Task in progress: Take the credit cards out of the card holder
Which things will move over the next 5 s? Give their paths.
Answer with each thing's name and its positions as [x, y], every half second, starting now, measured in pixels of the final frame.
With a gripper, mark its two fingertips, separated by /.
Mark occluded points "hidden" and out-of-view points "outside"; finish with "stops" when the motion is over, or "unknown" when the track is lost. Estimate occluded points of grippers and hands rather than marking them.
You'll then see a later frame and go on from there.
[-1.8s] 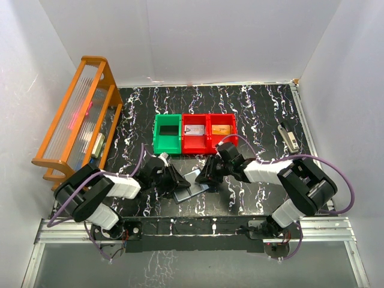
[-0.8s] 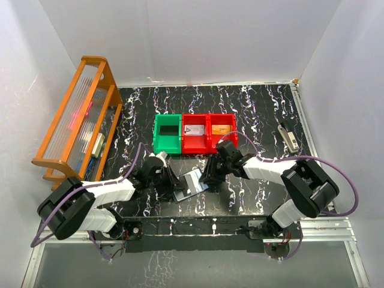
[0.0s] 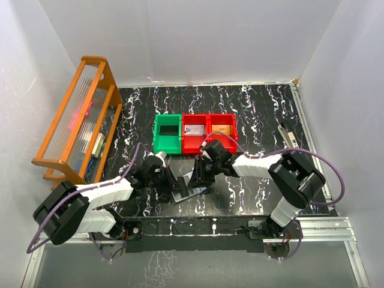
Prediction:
black credit card: [182, 187] [181, 187] [179, 187] [178, 174] [180, 161] [184, 158] [186, 160] [186, 160] [188, 148] [185, 137] [177, 134]
left gripper: [182, 189]/[179, 190] [187, 186]/[182, 190] [183, 187]/[179, 189] [180, 175]/[177, 177] [179, 162]/[178, 164] [183, 159]/[182, 161] [185, 159]/[184, 162] [184, 157]/[185, 161] [171, 154]/[167, 162] [159, 154]/[152, 164] [152, 155]/[147, 165]
right gripper: [188, 186]/[193, 187] [188, 185]/[193, 187] [188, 184]/[193, 187] [189, 172]/[197, 175] [192, 158]/[198, 162] [191, 157]/[194, 160] [189, 159]/[191, 162] [188, 159]/[189, 161] [189, 148]/[190, 150] [184, 138]/[186, 140] [176, 133]/[178, 136]

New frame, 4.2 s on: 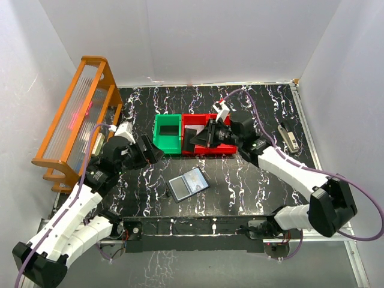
black credit card: [190, 140] [182, 136] [174, 132] [169, 130] hidden hidden hidden [168, 129] stops
left gripper: [164, 153]/[155, 163] [156, 154]/[150, 164] [149, 155]/[146, 166] [143, 156]/[142, 167] [141, 156]/[141, 168] [140, 156]/[140, 169] [142, 157]/[141, 169] [151, 160]/[147, 171] [173, 175]/[160, 182] [185, 184]/[172, 189] [183, 188]/[174, 191]
right gripper: [190, 140]/[191, 143] [181, 136]/[183, 138] [172, 131]/[174, 134] [166, 130]/[169, 132] [166, 133]/[169, 135] [167, 136]/[169, 137] [166, 134]/[170, 138] [165, 125]/[172, 138] [182, 164]/[192, 169] [186, 181]/[195, 182] [186, 184]/[193, 184]

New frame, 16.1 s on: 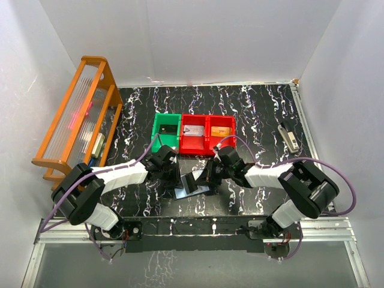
black credit card: [190, 183] [190, 183] [190, 184] [191, 184] [192, 184] [192, 184] [195, 181] [194, 168] [188, 151] [171, 132] hidden
left gripper: [182, 187]/[178, 189] [182, 187]/[178, 189] [182, 187]/[178, 189] [182, 187]/[178, 189] [182, 188]/[178, 189] [182, 188]/[178, 189] [181, 188]/[177, 189] [174, 174]/[172, 180] [162, 160]/[161, 171] [148, 165]/[149, 176] [145, 165]/[147, 176]
right gripper: [196, 182]/[198, 184] [194, 180]/[197, 182] [192, 177]/[196, 180] [192, 179]/[196, 181] [191, 180]/[196, 182] [192, 181]/[196, 182] [197, 179]/[199, 180] [196, 167]/[198, 169] [189, 151]/[191, 153] [168, 130]/[171, 133] [162, 132]/[165, 134]

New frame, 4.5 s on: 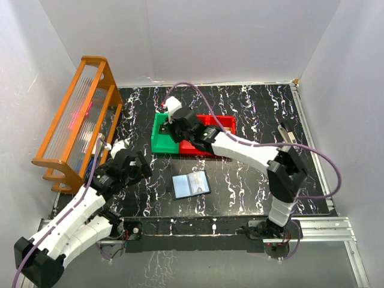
left gripper: [147, 166]/[149, 176] [145, 165]/[146, 176] [142, 163]/[143, 174] [140, 163]/[141, 174] [140, 163]/[141, 174] [140, 163]/[142, 174] [141, 163]/[142, 174] [144, 163]/[145, 174] [159, 166]/[153, 175] [170, 173]/[161, 179] [182, 180]/[169, 184]
right gripper: [167, 129]/[170, 132] [163, 132]/[165, 134] [166, 136]/[168, 138] [167, 137]/[170, 139] [168, 136]/[170, 138] [168, 136]/[171, 138] [167, 135]/[172, 137] [170, 130]/[174, 136] [190, 119]/[190, 135] [192, 147]/[196, 157] [193, 174]/[201, 179]

